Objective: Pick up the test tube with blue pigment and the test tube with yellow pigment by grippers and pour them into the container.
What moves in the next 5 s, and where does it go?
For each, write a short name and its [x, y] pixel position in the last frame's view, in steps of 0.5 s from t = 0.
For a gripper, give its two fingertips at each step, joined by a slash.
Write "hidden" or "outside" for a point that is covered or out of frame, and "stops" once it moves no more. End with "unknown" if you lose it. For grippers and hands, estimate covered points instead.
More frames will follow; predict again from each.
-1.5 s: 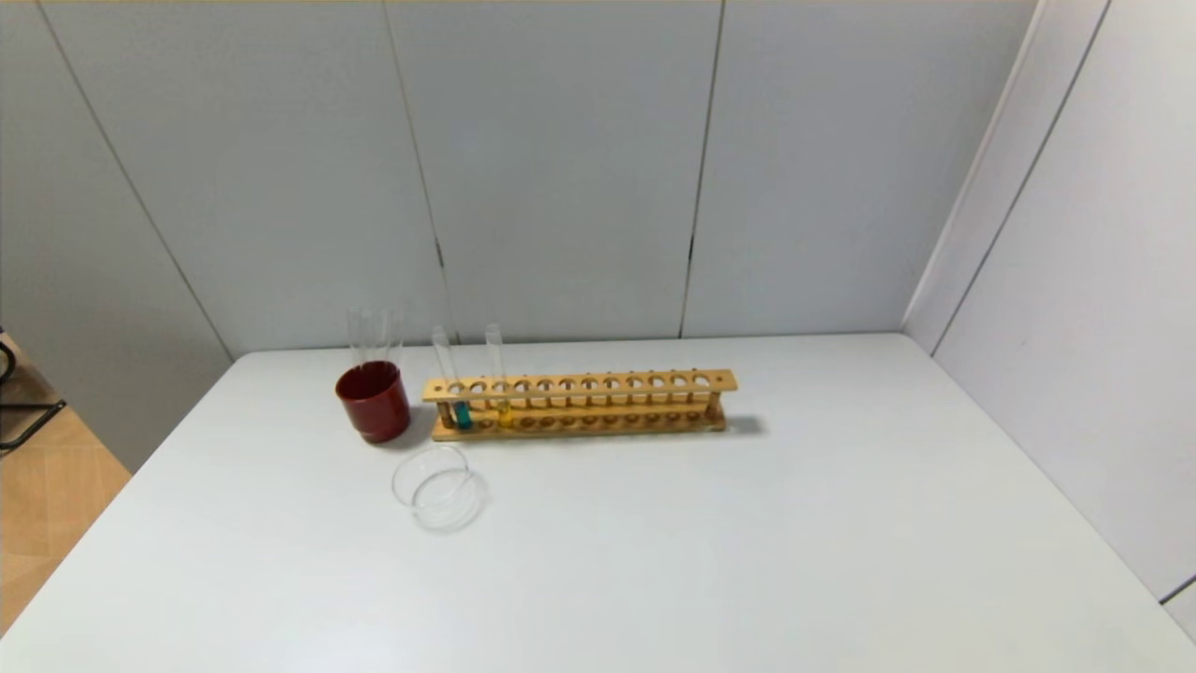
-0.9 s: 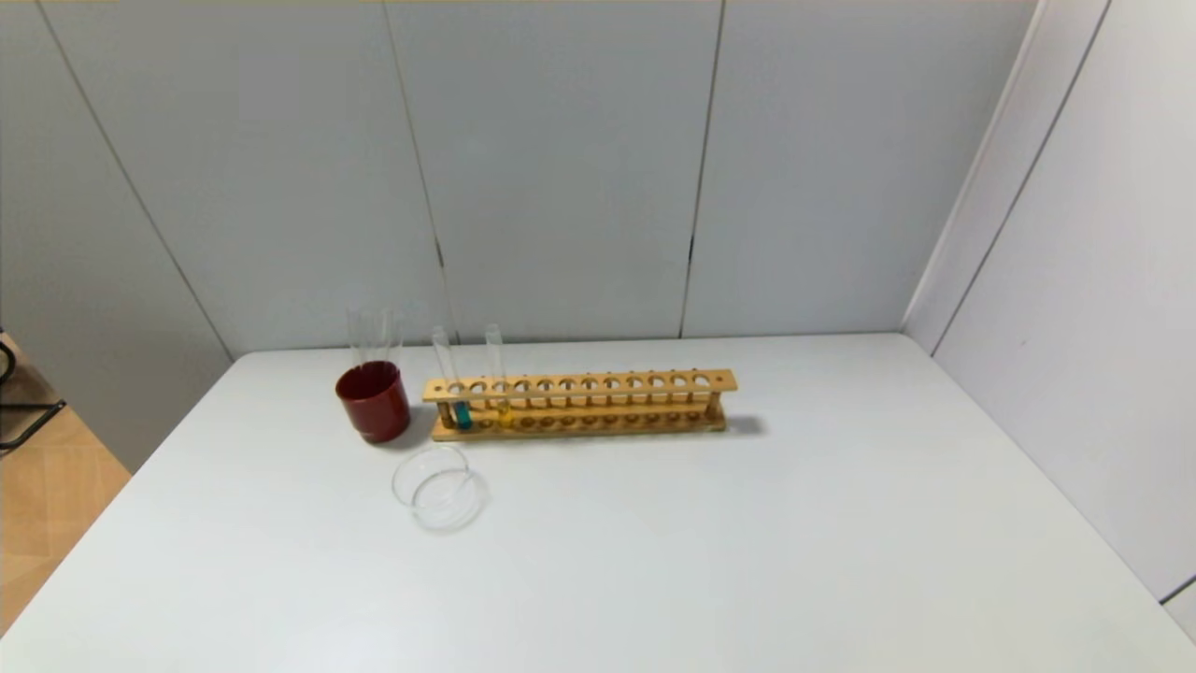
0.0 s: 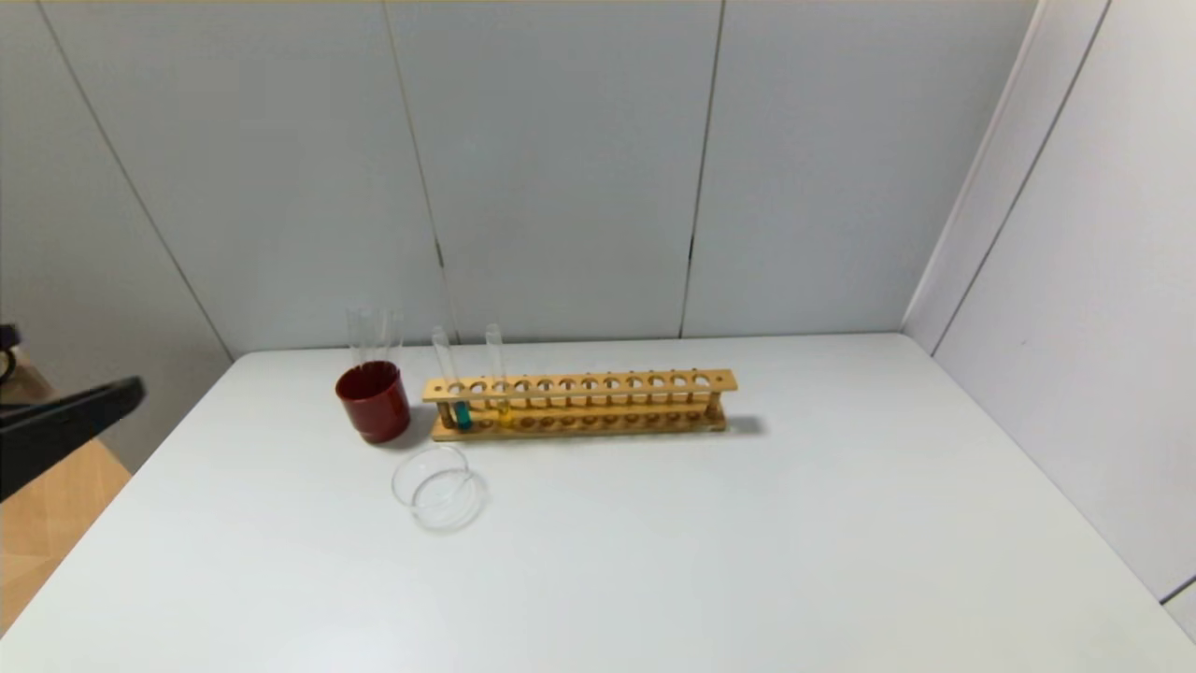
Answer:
test tube with blue pigment: [450, 378] [450, 378] [450, 378] [450, 378] [450, 378] [450, 378] [450, 368] [449, 333] [381, 303] [303, 330] [263, 423]
robot's left gripper: outside/[89, 423] [296, 297]/[374, 317] [381, 313]/[445, 324] [399, 348]/[459, 357] [411, 351]/[468, 360] [420, 353]/[474, 362] [442, 359]/[463, 362] [452, 330]/[461, 331] [410, 207]/[421, 209] [330, 280]/[342, 286] [294, 387]/[303, 398]

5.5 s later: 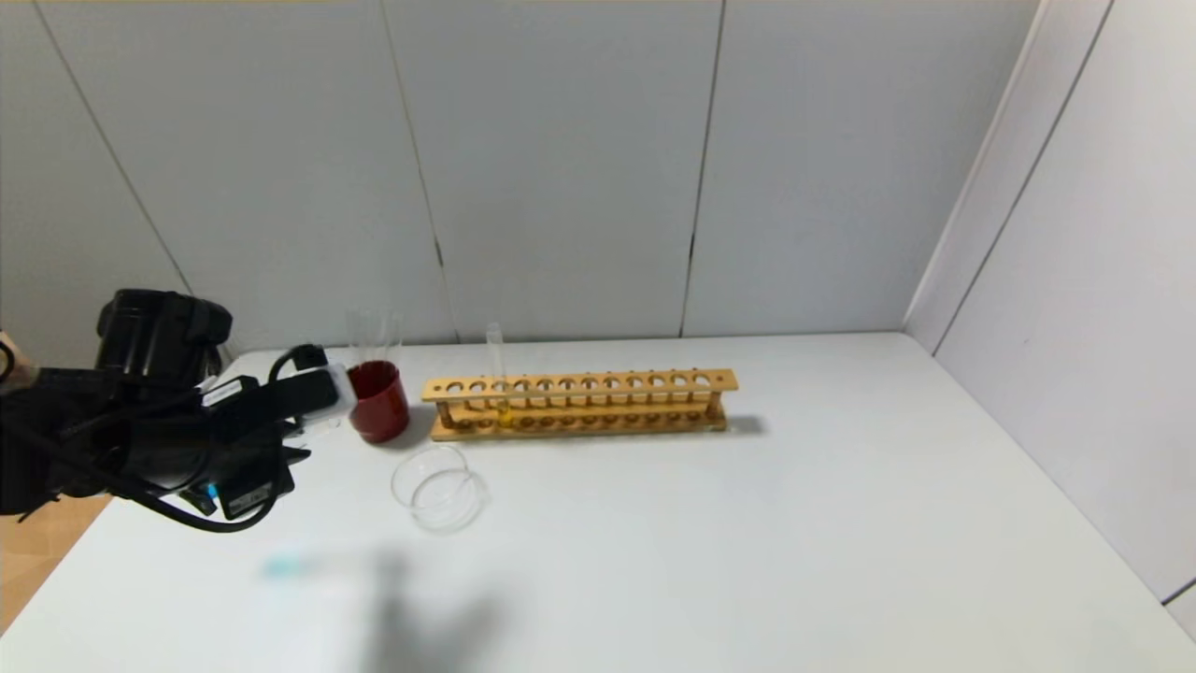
test tube with blue pigment: [269, 458] [299, 466] [321, 466] [337, 462] [345, 461] [348, 458] [350, 457] [353, 454] [360, 451] [364, 447] [350, 440]
robot's left gripper: [297, 438]/[302, 451] [336, 452]/[339, 465] [350, 455]/[352, 469] [353, 448]/[353, 461] [363, 453]/[362, 466] [365, 452]/[363, 465] [370, 455]/[368, 468] [366, 445]/[362, 458] [367, 441]/[361, 454] [364, 439]/[357, 452] [365, 429]/[360, 443]

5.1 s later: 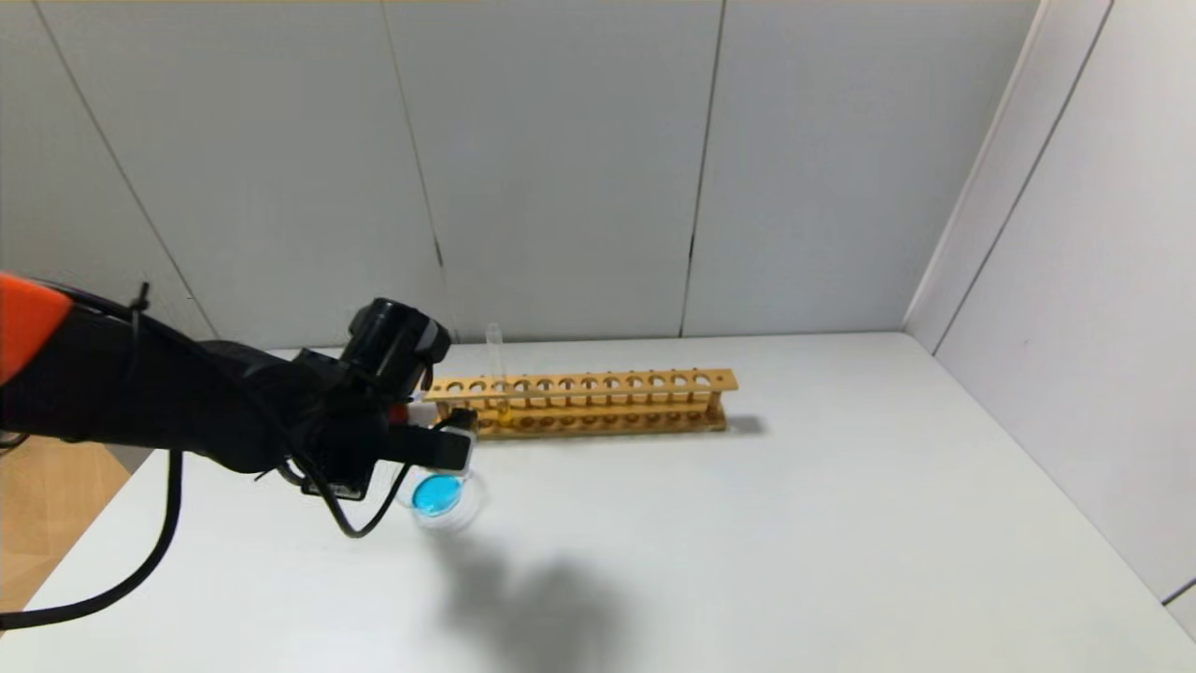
test tube with blue pigment: [348, 439] [300, 427] [312, 417] [311, 334] [340, 325] [356, 336] [367, 365] stops
robot's left gripper: [364, 427]/[360, 441] [338, 394]/[345, 408] [328, 385]/[342, 393] [305, 292]/[319, 294] [347, 300]/[359, 301] [354, 306]/[365, 306] [365, 323]/[379, 324] [340, 309]/[397, 313] [325, 307]/[392, 318] [274, 347]/[349, 366] [306, 352]/[377, 374]

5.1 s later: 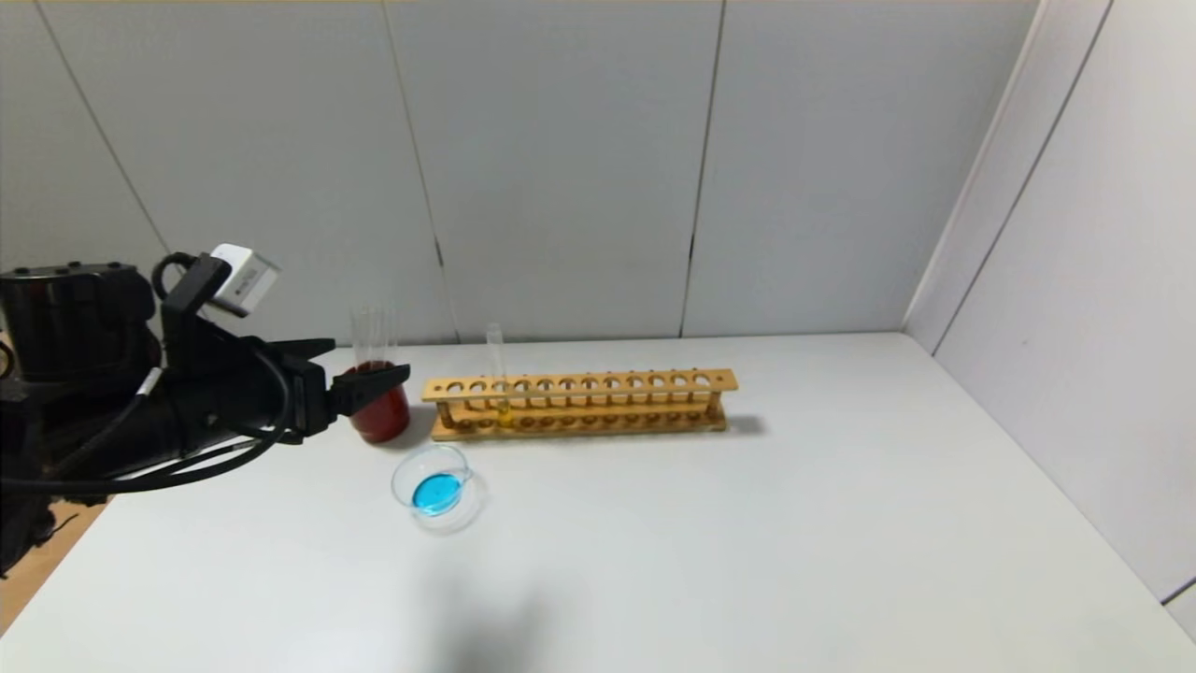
test tube with yellow pigment: [499, 376] [499, 376] [499, 376] [499, 376] [499, 372] [490, 346] [445, 260] [361, 328] [298, 407] [306, 444] [314, 445]
robot's left gripper: [330, 351]/[398, 373] [414, 342]/[471, 362] [458, 351]/[510, 370] [471, 349]/[519, 367] [503, 360]/[517, 366] [504, 342]/[513, 345] [467, 233]/[477, 237] [365, 309]/[374, 318] [333, 396]/[337, 409] [338, 440]/[338, 454] [341, 446]/[340, 459]

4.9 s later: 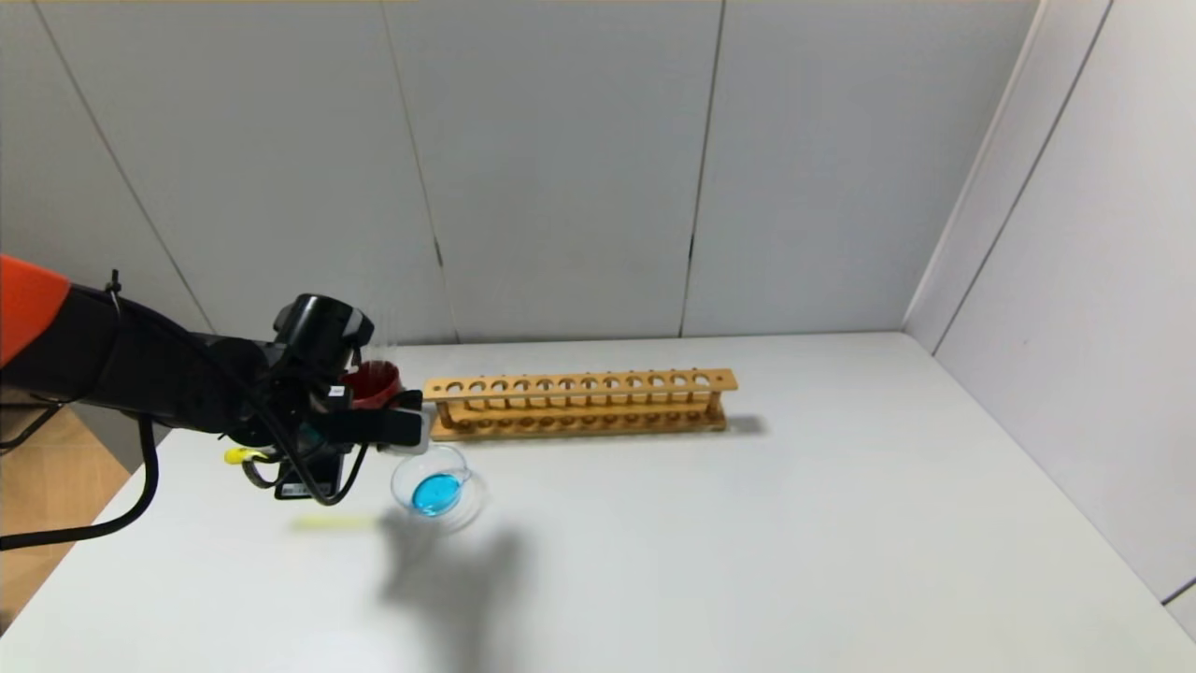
test tube with yellow pigment: [312, 447] [324, 436] [333, 433] [341, 432] [344, 432] [346, 428] [356, 428] [366, 425] [370, 425] [374, 424] [371, 413]
robot's left gripper: [341, 448]/[340, 461] [347, 427]/[345, 440] [355, 432]/[352, 445] [357, 435]/[353, 448] [353, 432]/[348, 445] [352, 426]/[347, 438] [364, 429]/[358, 441] stops

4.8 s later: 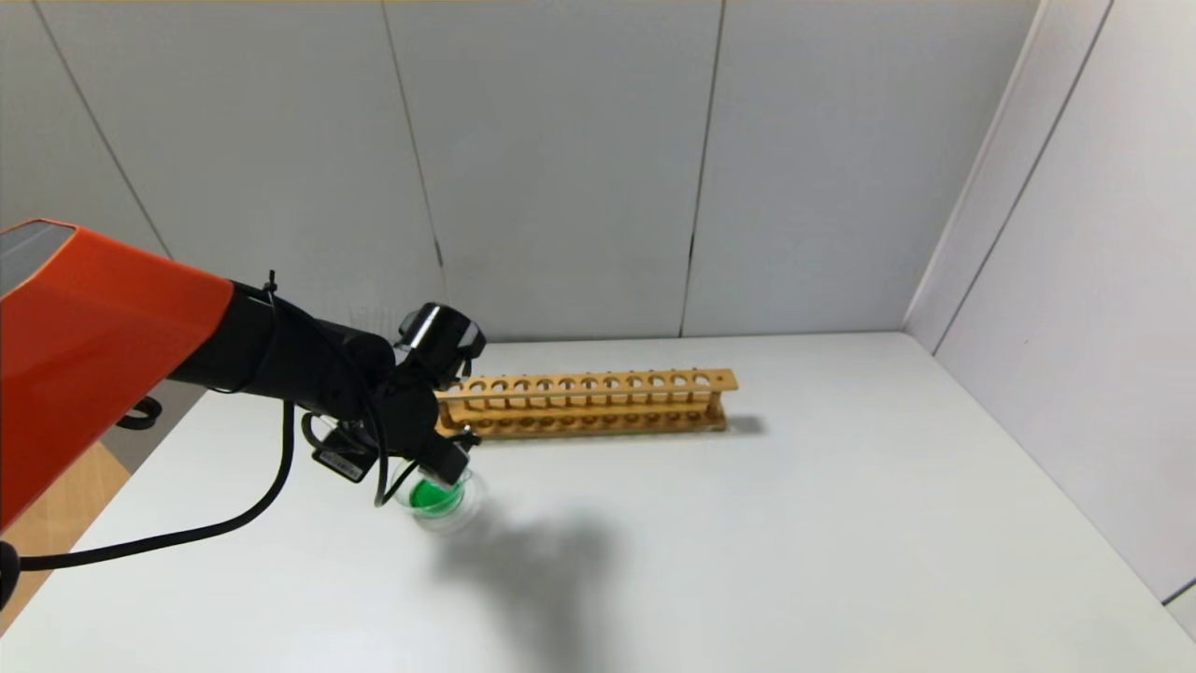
test tube with yellow pigment: [377, 421] [362, 402] [330, 386] [336, 336] [357, 311] [361, 315] [353, 325] [365, 346] [373, 359] [380, 371] [381, 374]
robot's left gripper: [366, 421]/[358, 432] [376, 413]/[370, 426] [357, 376]/[361, 390] [352, 315]/[365, 322] [347, 285]/[360, 288] [364, 296]/[376, 298] [357, 307]/[368, 308] [353, 321]/[380, 325] [308, 291]/[383, 300] [143, 232]/[261, 242] outside/[36, 470]

